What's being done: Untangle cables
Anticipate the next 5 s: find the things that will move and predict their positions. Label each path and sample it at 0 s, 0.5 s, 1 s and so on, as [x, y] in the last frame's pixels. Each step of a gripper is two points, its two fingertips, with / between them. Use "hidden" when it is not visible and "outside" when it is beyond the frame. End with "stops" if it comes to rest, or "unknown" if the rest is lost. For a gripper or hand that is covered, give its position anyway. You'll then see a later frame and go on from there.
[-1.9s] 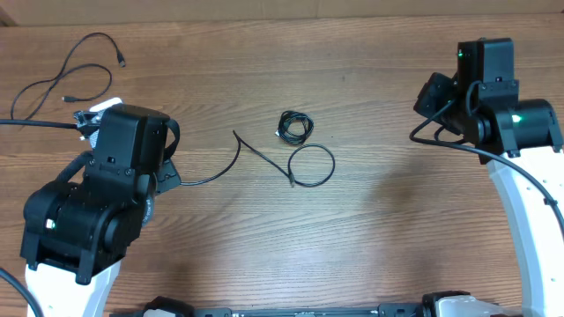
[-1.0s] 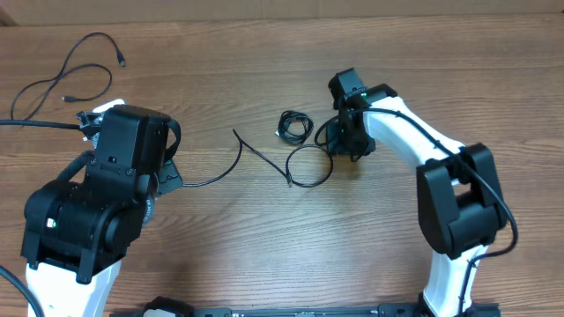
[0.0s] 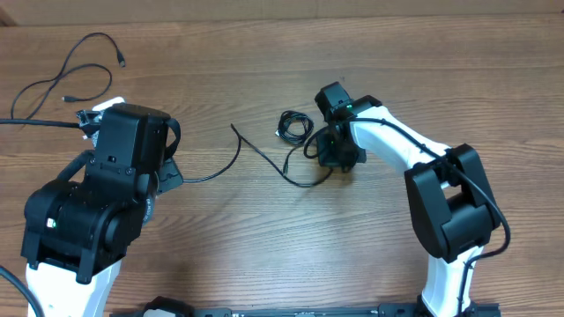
long black cable with silver plugs: [246, 161] [247, 158] [247, 159] [248, 159] [248, 159] [247, 152] [256, 148] [237, 165] [226, 172] [222, 172] [220, 168]
robot's left gripper: [145, 160]/[145, 160] [141, 150]/[141, 150] [149, 152]/[150, 151] [149, 153]/[150, 152] [149, 153]/[150, 152] [158, 147]/[159, 146] [179, 134]/[180, 134] [157, 153]/[157, 153] [132, 163]/[132, 163] stops
robot's right gripper: [334, 163]/[334, 163] [378, 120]/[378, 120] [343, 127]/[361, 127] [327, 140]/[349, 134] [328, 151]/[340, 147] [330, 156]/[330, 156] [335, 138]/[335, 138] [329, 135]/[341, 133] [285, 169]/[310, 154] [299, 172]/[320, 157] [304, 165]/[304, 165]

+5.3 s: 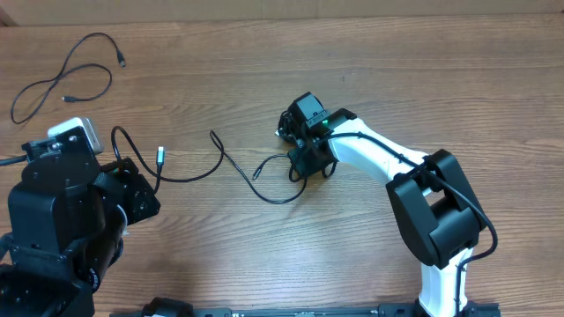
long black cable with silver plugs: [219, 166] [218, 151] [219, 139] [218, 124] [210, 106] [215, 104] [222, 104] [228, 102] [205, 131] [188, 157] [187, 165]
robot's left gripper: [131, 163]/[131, 163] [134, 145]/[134, 145] [158, 111]/[159, 111] [140, 64]/[141, 64] [167, 43]/[167, 43] [177, 41]/[178, 41] [182, 46]/[182, 46] [165, 60]/[165, 60] [131, 74]/[132, 74] [112, 108]/[112, 108] [118, 125]/[118, 125]
robot's right gripper: [303, 167]/[303, 167] [299, 140]/[299, 140] [265, 152]/[298, 141] [261, 166]/[296, 153] [243, 174]/[277, 162] [237, 166]/[271, 151] [256, 157]/[258, 157] [297, 121]/[297, 121] [317, 111]/[332, 109] [254, 156]/[282, 141] [257, 177]/[275, 164]

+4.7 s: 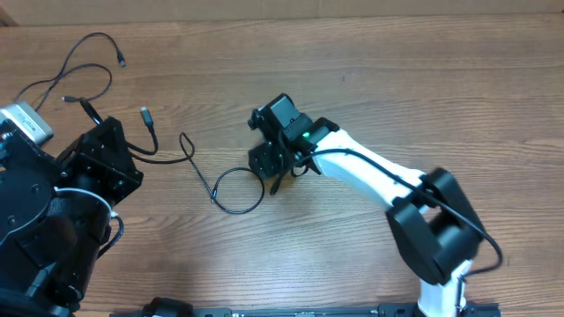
long black cable with silver plugs: [187, 165] [187, 165] [185, 164] [183, 151] [185, 131] [187, 130] [165, 136] [145, 151] [139, 167] [147, 174] [158, 176]
robot's left gripper: [117, 121]/[117, 121] [118, 125]/[118, 125] [118, 127]/[119, 127] [117, 127]/[117, 127] [87, 112]/[88, 112] [74, 102]/[75, 101] [27, 126]/[27, 126] [6, 159]/[6, 159] outside [24, 139]/[27, 133] [139, 116]/[165, 98]
robot's right gripper: [254, 165]/[275, 153] [252, 179]/[269, 166] [256, 172]/[264, 165] [282, 160]/[282, 160] [302, 131]/[302, 131] [303, 125]/[303, 125] [292, 107]/[292, 107] [262, 110]/[262, 110] [235, 119]/[235, 119] [234, 119]/[236, 118] [282, 106]/[328, 109]

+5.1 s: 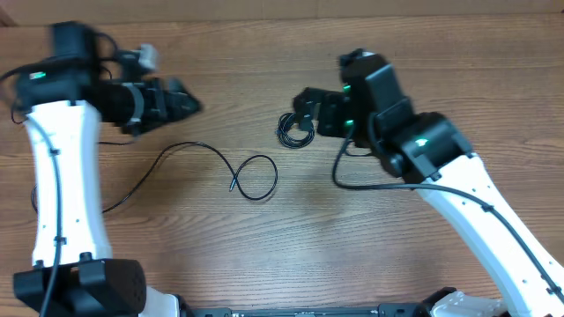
long black cable with silver plugs: [160, 176] [160, 176] [160, 176] [145, 176] [118, 176] [77, 170] [51, 174] [55, 167] [86, 165] [99, 165] [98, 165]
robot's left gripper: [175, 119]/[205, 108] [238, 159]/[282, 164] [258, 175]/[289, 179] [271, 181]/[275, 181] [224, 145]/[225, 145] [103, 154]/[104, 154] [57, 143]/[57, 143] [69, 136]/[90, 103] [74, 183]/[98, 144] [23, 190]/[62, 161] [31, 194]/[60, 183]
robot's right gripper: [302, 103]/[347, 109] [390, 89]/[428, 116] [405, 87]/[441, 117] [403, 89]/[439, 118] [402, 91]/[438, 120] [402, 91]/[438, 120] [402, 91]/[438, 120] [402, 90]/[438, 119] [402, 92]/[438, 121] [402, 92]/[437, 121] [393, 102]/[429, 128]

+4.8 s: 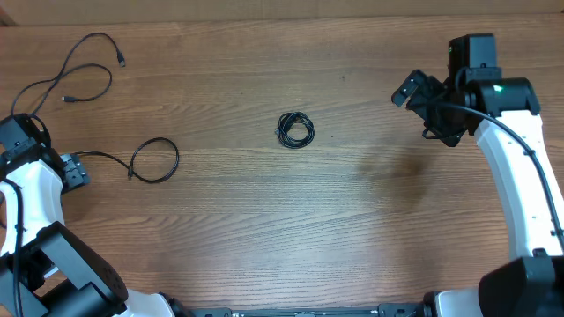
long black cable with silver plugs: [99, 165] [97, 165] [70, 145] [70, 140] [70, 136] [67, 129] [72, 132] stops
robot's left gripper: [32, 196]/[71, 179] [45, 196]/[63, 189] [19, 154]/[19, 154] [29, 101]/[29, 101] [20, 133]/[21, 132] [20, 108]/[20, 108] [23, 109]/[71, 109] [22, 120]/[67, 100] [96, 113]/[128, 86] [220, 145]/[258, 132] [219, 154]/[257, 142]
robot's right gripper: [395, 98]/[431, 126] [393, 101]/[429, 127] [391, 98]/[426, 124] [389, 97]/[424, 123] [388, 98]/[423, 124] [385, 97]/[420, 123] [385, 97]/[420, 122] [385, 103]/[421, 127] [385, 108]/[422, 132] [366, 108]/[404, 127] [319, 111]/[340, 116]

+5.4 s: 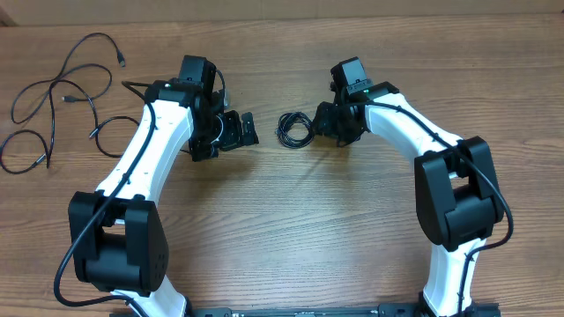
coiled black cable: [295, 130] [295, 130] [293, 141] [288, 156] [284, 165] [278, 168] [271, 172] [266, 171] [255, 150] [273, 151] [273, 151]
robot's left gripper: [219, 153]/[257, 141] [219, 153]/[257, 140] [219, 153]/[257, 140] [251, 155]/[275, 149] [262, 174]/[286, 172] [208, 172]/[228, 167] [240, 172]/[268, 168] [245, 188]/[246, 188] [179, 159]/[193, 155] [186, 155]/[220, 146] [210, 164]/[233, 154]
robot's right gripper: [314, 129]/[330, 133] [305, 133]/[316, 134] [305, 139]/[305, 139] [304, 143]/[304, 143] [292, 151]/[292, 151] [292, 152]/[292, 152] [291, 152]/[291, 152] [295, 150]/[295, 150] [328, 147]/[328, 147] [354, 149]/[354, 149] [353, 148]/[353, 148]

